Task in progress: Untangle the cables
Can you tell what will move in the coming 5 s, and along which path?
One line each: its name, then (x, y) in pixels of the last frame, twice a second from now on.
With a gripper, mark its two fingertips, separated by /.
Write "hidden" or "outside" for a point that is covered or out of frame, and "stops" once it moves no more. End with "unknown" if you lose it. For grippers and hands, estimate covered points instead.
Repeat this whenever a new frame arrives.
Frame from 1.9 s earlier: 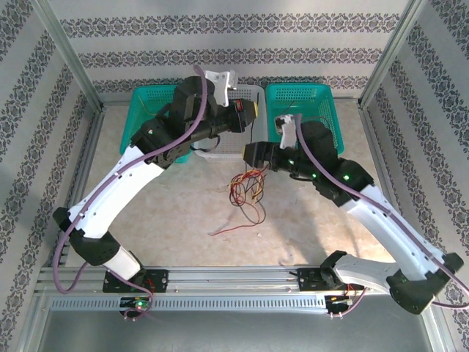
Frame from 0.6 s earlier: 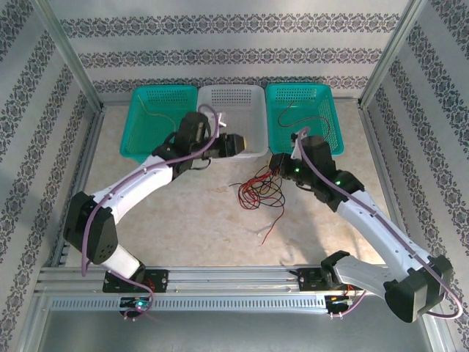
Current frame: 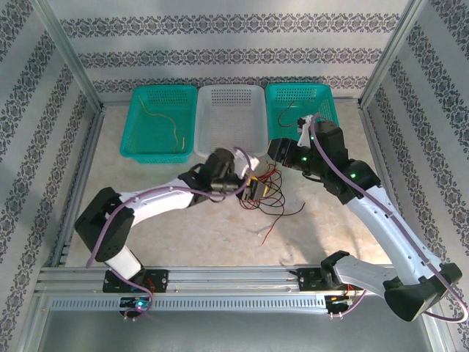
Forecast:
short black cable: (273, 192) (273, 192) (273, 192) (272, 192) (269, 191) (258, 172) (249, 95) (240, 109) (233, 137) stops
yellow cable: (259, 187) (259, 187) (259, 187) (258, 187) (256, 186) (254, 177) (246, 182) (247, 191) (249, 197) stops
red cable: (258, 187) (258, 187) (258, 187) (257, 187) (254, 188) (245, 178) (236, 186) (238, 192) (240, 195) stops
red cable: (257, 189) (257, 189) (257, 189) (256, 190) (254, 191) (241, 184) (230, 189) (230, 194) (232, 198) stops
red cable: (264, 208) (264, 208) (264, 208) (264, 209) (264, 210) (237, 213) (231, 217) stops
black cable: (265, 197) (265, 197) (265, 197) (264, 197) (262, 198) (243, 199) (235, 202) (235, 205) stops
black cable: (268, 199) (268, 199) (268, 199) (268, 200) (266, 201) (244, 206) (236, 210) stops
robot's left gripper: (256, 180)/(266, 188) (255, 202)/(261, 206) (255, 198)/(259, 200) (246, 202)/(251, 203) (242, 195)/(253, 197) (234, 195)/(234, 195) (219, 202)/(220, 202) (205, 174)/(221, 174) (203, 184)/(216, 184) (215, 190)/(223, 189) (215, 184)/(224, 182)
robot's right gripper: (270, 146)/(279, 150) (280, 168)/(289, 172) (281, 178)/(290, 183) (266, 185)/(273, 188) (260, 182)/(260, 182) (256, 144)/(257, 144) (252, 75)/(252, 75) (236, 78)/(244, 82) (239, 118)/(251, 121) (257, 182)/(268, 184) (246, 175)/(255, 176)

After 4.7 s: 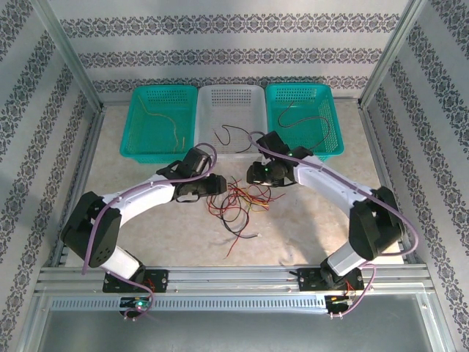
yellow cable: (249, 197) (253, 196) (257, 192) (259, 167) (260, 159) (250, 155) (251, 158) (245, 166) (213, 141) (156, 113) (171, 133)
red cable: (232, 198) (232, 198) (232, 197) (226, 192) stops
robot's left gripper: (216, 189)/(224, 187) (214, 182)/(223, 181) (212, 176)/(223, 175) (230, 151)/(241, 152) (236, 145)/(243, 149) (213, 136)/(220, 139) (229, 140)/(231, 141) (232, 146)/(232, 146) (201, 129)/(201, 129) (137, 103)/(137, 103) (143, 119)/(154, 107)
robot's right gripper: (252, 179)/(262, 181) (245, 173)/(253, 174) (245, 163)/(246, 163) (245, 127)/(245, 127) (245, 117)/(245, 117) (241, 113)/(242, 113) (235, 116)/(235, 116) (227, 120)/(227, 120) (222, 115)/(236, 117) (258, 134)/(271, 138) (257, 150)/(271, 153)

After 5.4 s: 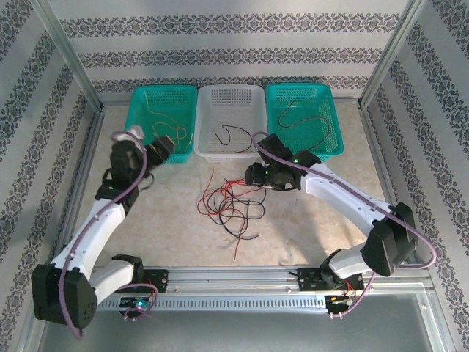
red cable: (238, 188) (238, 188) (238, 190) (237, 194) (234, 197) (232, 197) (226, 174) (219, 152) (213, 129) (240, 99) (268, 68)
black cable: (234, 207) (234, 207) (234, 207) (235, 209) (235, 212) (235, 213) (235, 215) stops
robot's left gripper: (160, 146)/(170, 140) (192, 177)/(200, 175) (194, 178)/(202, 176) (195, 177)/(203, 175) (196, 177)/(204, 175) (197, 177)/(205, 175) (202, 171)/(211, 169) (211, 148)/(217, 147) (211, 147)/(216, 146) (212, 145)/(215, 143) (226, 157)/(231, 155)
robot's right gripper: (250, 179)/(263, 182) (250, 178)/(266, 180) (246, 176)/(259, 177) (244, 193)/(253, 192) (241, 200)/(255, 198) (241, 202)/(252, 200) (234, 178)/(235, 178) (228, 154)/(228, 154) (220, 142)/(220, 142) (228, 117)/(228, 117) (266, 80)/(266, 80)

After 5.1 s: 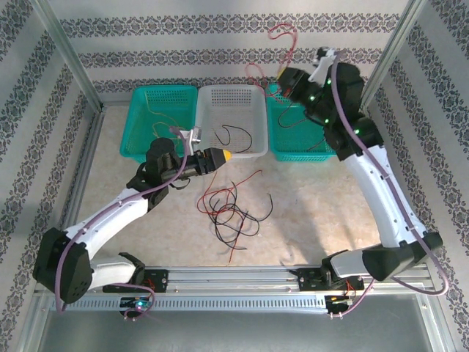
red cable: (273, 62) (310, 91) (296, 123) (296, 123) (296, 123) (296, 123) (296, 123) hidden hidden hidden (296, 123)
red cable: (224, 191) (224, 191) (224, 191) (224, 191) (224, 191) (224, 191) (227, 178) (230, 155) (242, 134) (254, 126) (296, 118)
robot's left gripper: (224, 157)/(230, 155) (200, 164)/(213, 163) (196, 170)/(210, 169) (205, 182)/(214, 181) (201, 181)/(210, 180) (194, 180)/(204, 179) (210, 171)/(222, 171) (234, 149)/(243, 153) (248, 156)/(250, 156) (242, 149)/(249, 152) (233, 147)/(244, 150)
robot's right gripper: (280, 73)/(281, 73) (305, 83)/(308, 84) (293, 98)/(303, 105) (255, 177)/(267, 180) (240, 183)/(251, 187) (244, 180)/(244, 180) (236, 154)/(236, 154) (238, 118)/(238, 118) (248, 97)/(248, 97) (256, 93)/(257, 93) (308, 82)/(308, 82)

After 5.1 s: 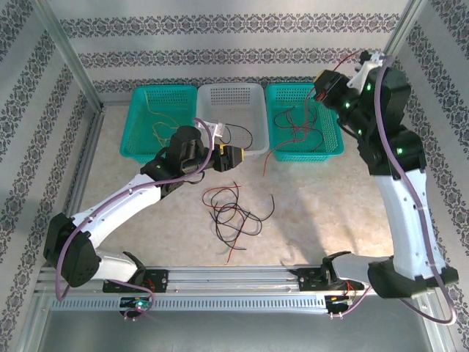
red cable: (306, 116) (309, 106) (303, 114) (299, 118) stops
black cable: (235, 218) (235, 218) (235, 218) (235, 218) (235, 218) (235, 218) (235, 218) (235, 211) (236, 195) (237, 180) (245, 166)
robot's left gripper: (231, 149)/(243, 152) (216, 156)/(231, 157) (212, 162)/(228, 163) (221, 194)/(230, 196) (213, 209)/(223, 209) (208, 212)/(220, 210) (211, 214)/(220, 214) (221, 208)/(221, 208) (236, 164)/(236, 164) (234, 143)/(234, 143) (233, 135)/(233, 135)
robot's right gripper: (320, 76)/(320, 76) (332, 58)/(333, 59) (313, 72)/(323, 80) (285, 144)/(298, 148) (277, 163)/(289, 168) (268, 172)/(280, 175) (269, 175)/(282, 179) (267, 168)/(280, 172) (241, 170)/(254, 170) (234, 175)/(246, 173) (236, 168)/(238, 167)

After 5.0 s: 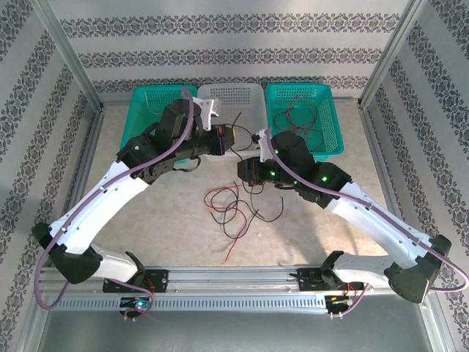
black cable: (245, 166) (246, 158) (242, 137) (244, 128) (246, 124) (248, 122) (247, 124) (246, 126) (244, 125) (236, 114) (230, 104)
robot's left gripper: (234, 135)/(234, 135) (213, 132)/(228, 131) (228, 146)/(240, 145) (237, 137)/(247, 141) (251, 143)/(254, 144) (244, 144)/(248, 145) (239, 132)/(252, 140) (253, 125)/(253, 125) (258, 135)/(258, 135) (227, 97)/(227, 97) (230, 92)/(239, 90)
robot's right gripper: (236, 168)/(238, 167) (237, 146)/(238, 146) (243, 117)/(243, 117) (249, 104)/(249, 105) (245, 98)/(245, 98) (246, 90)/(246, 90) (245, 90)/(246, 90) (244, 89)/(244, 90) (236, 91)/(241, 93) (299, 102)/(310, 111) (305, 141)/(317, 150)

